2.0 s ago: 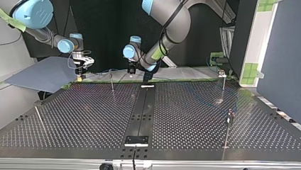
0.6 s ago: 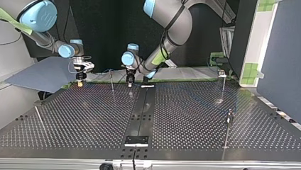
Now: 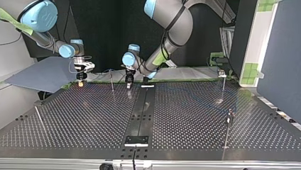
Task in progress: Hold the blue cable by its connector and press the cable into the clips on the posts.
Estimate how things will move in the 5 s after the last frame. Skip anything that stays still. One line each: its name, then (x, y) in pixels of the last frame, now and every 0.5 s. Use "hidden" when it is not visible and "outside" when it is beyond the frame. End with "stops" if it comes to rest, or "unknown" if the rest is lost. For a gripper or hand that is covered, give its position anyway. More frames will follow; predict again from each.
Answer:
blue cable: (171, 89) (172, 86) (174, 78) (175, 74) (176, 73) (177, 69) (177, 70) (177, 71) (177, 76) stops
robot's left gripper: (129, 86) (130, 87) (131, 79) (123, 65) (117, 62) (113, 66) (116, 66) stops
robot's right gripper: (84, 83) (84, 83) (85, 83) (86, 82) (88, 81) stops

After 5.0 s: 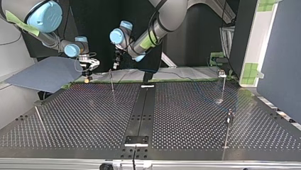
blue cable: (177, 74) (177, 72) (177, 72) (177, 71) (178, 70) (179, 68) stops
robot's left gripper: (117, 66) (120, 66) (120, 67) (121, 63) (121, 58) (124, 55) (127, 60) (134, 52) (132, 51) (125, 54) (131, 50)
robot's right gripper: (89, 80) (91, 78) (93, 73) (85, 73) (89, 64) (91, 60) (92, 60) stops

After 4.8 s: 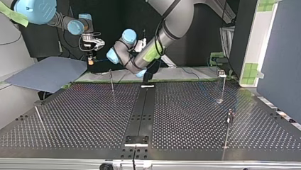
blue cable: (181, 68) (180, 68) (181, 68) (181, 68) (182, 68) (181, 68) (178, 69) (176, 69) stops
robot's left gripper: (126, 53) (136, 46) (133, 48) (130, 55) (132, 54) (134, 54) (138, 53) (143, 48) stops

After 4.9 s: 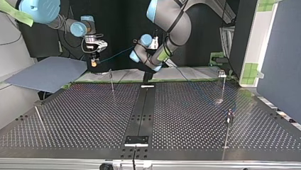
blue cable: (175, 68) (178, 68) (180, 69) (178, 72) (177, 76) (177, 74) (177, 73) (175, 79) (175, 77) stops
robot's left gripper: (140, 47) (141, 53) (135, 59) (130, 67) (135, 70) (131, 68) (126, 68) (125, 71) (123, 71) (121, 73) (121, 73)
robot's right gripper: (96, 63) (93, 63) (93, 63) (92, 63) (88, 64) (88, 64) (88, 64) (86, 65) (83, 66) (83, 68) (84, 70)

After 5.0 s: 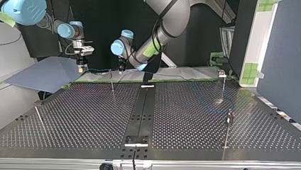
blue cable: (175, 76) (174, 79) (174, 82) (174, 83) (174, 83) (173, 88) (172, 92) (172, 91) (173, 88) (173, 89) (172, 91)
robot's left gripper: (121, 73) (121, 77) (123, 79) (124, 79) (125, 79) (124, 80) (121, 88) (123, 87) (122, 85) (119, 88) (120, 90)
robot's right gripper: (84, 70) (84, 70) (84, 71) (85, 71) (82, 75) (81, 77) (79, 80) (78, 82) (80, 84) (81, 83) (82, 83)

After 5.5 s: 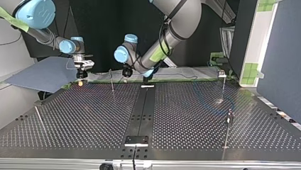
robot's left gripper: (127, 79) (125, 65) (119, 62) (116, 63) (112, 63) (114, 62) (112, 65) (112, 66) (112, 66) (111, 64) (108, 64)

